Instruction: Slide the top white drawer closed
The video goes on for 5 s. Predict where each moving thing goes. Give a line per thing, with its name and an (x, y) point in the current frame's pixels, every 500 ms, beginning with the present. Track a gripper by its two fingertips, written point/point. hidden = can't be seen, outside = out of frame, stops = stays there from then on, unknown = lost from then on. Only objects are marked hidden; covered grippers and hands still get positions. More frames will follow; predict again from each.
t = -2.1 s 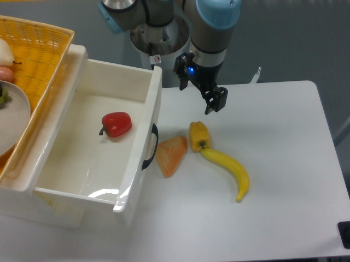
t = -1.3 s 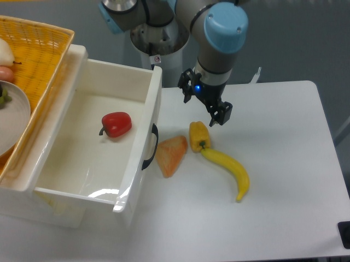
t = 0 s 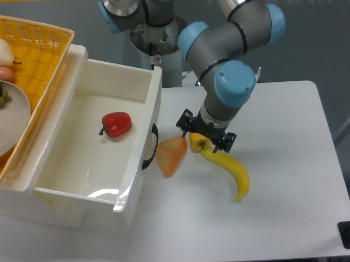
white drawer with black handle: (100, 139) (100, 139) (100, 139) (100, 139) (98, 138) (96, 137) (93, 135) (88, 135) (81, 134) (75, 134) (70, 133)
red bell pepper: (116, 124) (116, 124) (116, 124) (116, 124) (115, 124) (112, 123) (110, 122) (105, 121) (99, 120) (93, 120) (88, 119)
gripper: (213, 149)/(185, 135) (211, 159)/(182, 149) (206, 169)/(177, 161) (198, 173)/(169, 164) (192, 176)/(163, 166) (188, 175)/(159, 165) (183, 176)/(154, 165) (178, 175)/(150, 164) (171, 175)/(143, 163) (166, 173)/(137, 160) (160, 170)/(131, 156)

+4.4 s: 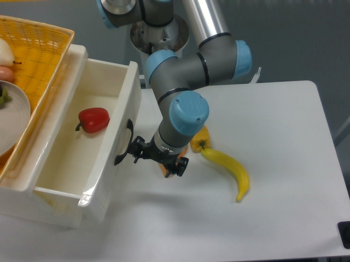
white drawer with black handle: (75, 134) (71, 133) (66, 132) (61, 131) (56, 130) (52, 130) (51, 130) (48, 128) (46, 128) (42, 127) (39, 126)
red bell pepper: (94, 120) (89, 119) (84, 118) (79, 117) (75, 117) (71, 116) (70, 116) (68, 115) (65, 114) (62, 114) hidden
gripper: (167, 174)/(138, 161) (160, 170)/(132, 156) (157, 169)/(128, 156) (152, 169)/(123, 155) (147, 169)/(118, 155) (141, 169)/(112, 154) (137, 167)/(109, 151) (135, 167)/(106, 151) (132, 164)/(104, 148) (127, 163)/(99, 147) (125, 163)/(97, 147)

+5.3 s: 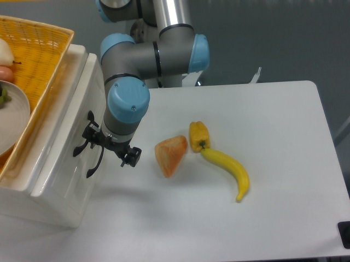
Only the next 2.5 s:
gripper: (122, 163)/(94, 146) (124, 163)/(96, 146) (141, 165)/(112, 149) (167, 158)/(140, 139) (205, 144)/(181, 123) (242, 122)/(224, 97)

